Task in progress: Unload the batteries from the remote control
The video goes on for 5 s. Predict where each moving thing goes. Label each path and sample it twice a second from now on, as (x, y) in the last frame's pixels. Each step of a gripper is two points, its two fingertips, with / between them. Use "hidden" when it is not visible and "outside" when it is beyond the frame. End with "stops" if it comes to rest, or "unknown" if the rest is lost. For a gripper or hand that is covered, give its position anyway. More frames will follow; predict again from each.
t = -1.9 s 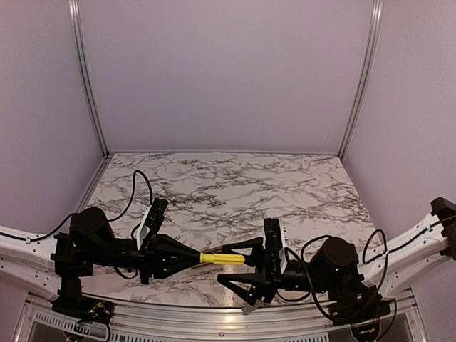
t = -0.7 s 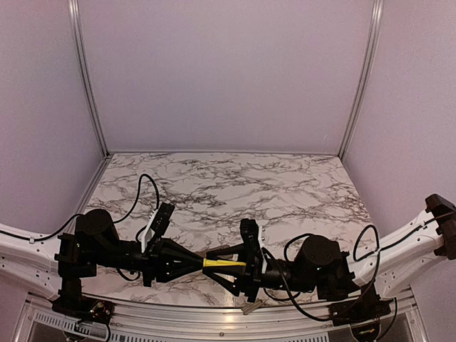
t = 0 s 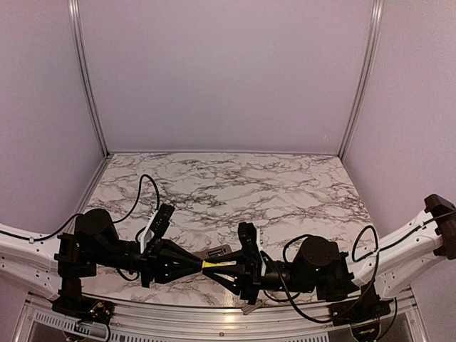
yellow-handled screwdriver: (209, 265) (215, 263) (230, 259) (243, 259) (253, 261) (258, 263) (263, 264) (267, 266) (268, 266) (268, 263) (269, 261)
grey remote control: (210, 256) (210, 256) (210, 256) (210, 256) (210, 256) (211, 256) (214, 256) (219, 260) (227, 267) stops
small dark battery: (216, 254) (216, 254) (216, 254) (216, 254) (216, 254) (217, 254) (219, 254) (225, 257) (232, 264) stops
robot's left gripper: (202, 265)/(201, 268) (201, 262)/(201, 266) (194, 239)/(201, 263) (179, 235)/(202, 253) (184, 244)/(206, 263) (189, 251)/(207, 269) (201, 256)/(212, 269) (212, 262)/(220, 274) (210, 264)/(220, 287) (207, 261)/(218, 288) (213, 264)/(222, 286)
robot's right gripper: (203, 269)/(205, 263) (205, 267)/(206, 262) (225, 261)/(227, 258) (238, 260)/(241, 257) (249, 264)/(252, 261) (253, 265)/(255, 262) (258, 266)/(260, 263) (263, 266)/(265, 263) (263, 267)/(265, 264) (262, 266)/(265, 263) (264, 263)/(267, 260)

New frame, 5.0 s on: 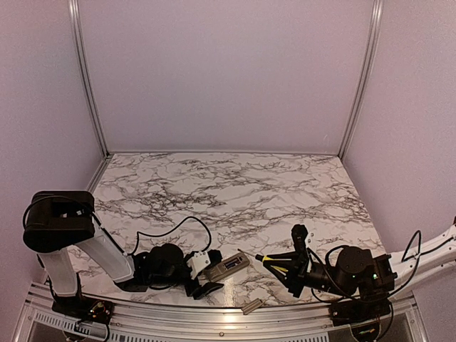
yellow-handled screwdriver: (269, 261) (269, 260) (272, 257) (277, 252) (281, 249) (279, 253) (274, 260) (270, 265) (269, 263) (265, 262) (262, 264)
grey remote control: (227, 267) (228, 268) (230, 263) (229, 254) (227, 245) (229, 247) (232, 253) (234, 258) (234, 259) stops
small dark battery: (233, 264) (234, 265) (235, 261) (234, 252) (232, 242) (234, 244) (238, 251) (241, 257) (241, 258) stops
robot's left gripper: (214, 264)/(222, 286) (219, 264)/(225, 277) (220, 262)/(226, 276) (218, 251)/(225, 267) (214, 241)/(223, 255) (219, 250)/(226, 265) (227, 255)/(233, 271) (222, 256)/(229, 272) stops
robot's right gripper: (265, 262)/(267, 259) (265, 262)/(267, 259) (267, 259)/(269, 256) (272, 251)/(275, 248) (278, 250)/(281, 248) (280, 251)/(283, 249) (270, 265)/(274, 263) (268, 267)/(271, 265) (266, 263)/(269, 261) (262, 266)/(266, 264) (260, 267)/(264, 265)

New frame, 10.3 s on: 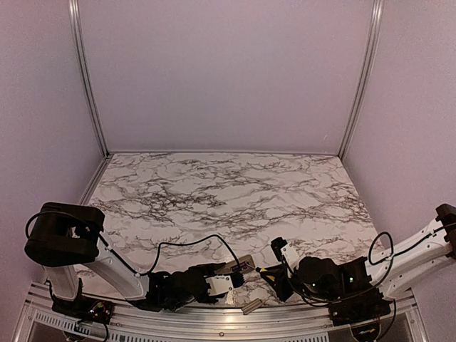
yellow-handled screwdriver: (264, 271) (264, 271) (264, 272) (264, 273) (260, 271) (257, 269) (254, 266) (250, 262) (248, 261) (250, 263) (259, 269)
grey remote control: (234, 266) (234, 267) (233, 267) (232, 268) (231, 265) (228, 265) (226, 263) (224, 261) (222, 262) (222, 264) (225, 271)
small dark battery: (240, 266) (240, 267) (239, 267) (239, 267) (237, 265) (235, 264) (232, 262) (230, 259) (228, 259) (228, 262) (233, 269)
robot's left gripper: (224, 264)/(229, 280) (223, 264)/(228, 280) (222, 265)/(227, 280) (222, 265)/(227, 281) (220, 263)/(226, 278) (219, 262)/(224, 278) (217, 260)/(223, 276) (214, 258)/(221, 273) (212, 258)/(219, 273) (211, 261)/(217, 276) (217, 267)/(221, 283)
robot's right gripper: (260, 275)/(263, 273) (260, 276)/(263, 273) (260, 277)/(263, 275) (260, 277)/(262, 275) (256, 275)/(259, 272) (253, 274)/(256, 271) (250, 270)/(253, 268) (246, 267)/(249, 264) (244, 267)/(246, 263) (246, 268)/(248, 264) (256, 273)/(258, 271)

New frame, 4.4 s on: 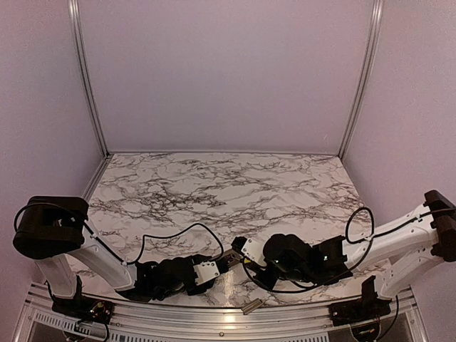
yellow-handled screwdriver: (248, 261) (257, 268) (259, 269) (254, 263) (247, 254) (242, 247) (245, 235) (253, 248) (259, 253) (258, 256) (255, 255)
grey remote control: (222, 263) (224, 270) (225, 271) (222, 267) (221, 260) (226, 259) (233, 260) stops
small dark battery: (227, 261) (232, 268) (233, 269) (230, 264) (227, 256) hidden (239, 257) stops
robot's left gripper: (211, 259)/(217, 275) (216, 267)/(221, 283) (217, 267)/(221, 283) (214, 263)/(219, 278) (211, 256)/(218, 271) (220, 254)/(227, 269) stops
robot's right gripper: (244, 267)/(246, 263) (256, 273)/(258, 270) (256, 273)/(258, 271) (250, 267)/(253, 264) (242, 256)/(245, 254) (228, 250)/(230, 248) (242, 236)/(245, 234) (251, 252)/(255, 250) (256, 254)/(259, 253) (255, 259)/(259, 257) (252, 257)/(255, 255)

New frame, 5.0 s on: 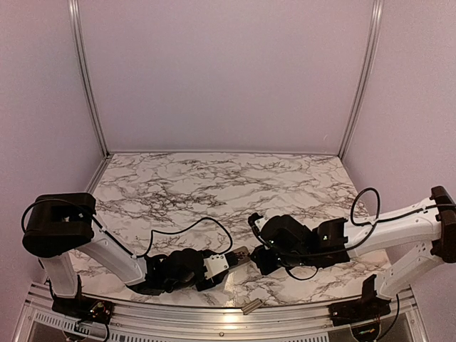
yellow-handled screwdriver: (254, 255) (258, 254) (259, 254) (259, 254) (257, 254) (250, 254) (249, 254) (251, 253) (262, 241) (271, 244) (267, 256)
grey remote control: (230, 261) (230, 261) (229, 261) (229, 261) (230, 261) (230, 261) (234, 262) (234, 262) (232, 258) (231, 259) (236, 273)
small dark battery: (237, 256) (237, 256) (237, 256) (237, 256) (237, 256) (237, 256) (254, 288) stops
robot's left gripper: (220, 257)/(227, 272) (219, 256)/(226, 271) (219, 256)/(226, 271) (219, 256)/(226, 271) (219, 256)/(226, 272) (219, 255)/(226, 270) (224, 257)/(230, 272) (223, 257)/(230, 273) (220, 253)/(228, 269) (220, 253)/(227, 268) (227, 267)/(230, 284)
robot's right gripper: (252, 257)/(255, 255) (254, 257)/(256, 255) (255, 258)/(257, 256) (254, 258)/(257, 256) (255, 258)/(257, 256) (245, 255)/(247, 253) (242, 258)/(244, 256) (244, 256)/(246, 255) (259, 242)/(261, 240) (268, 242)/(271, 240) (263, 259)/(265, 255)

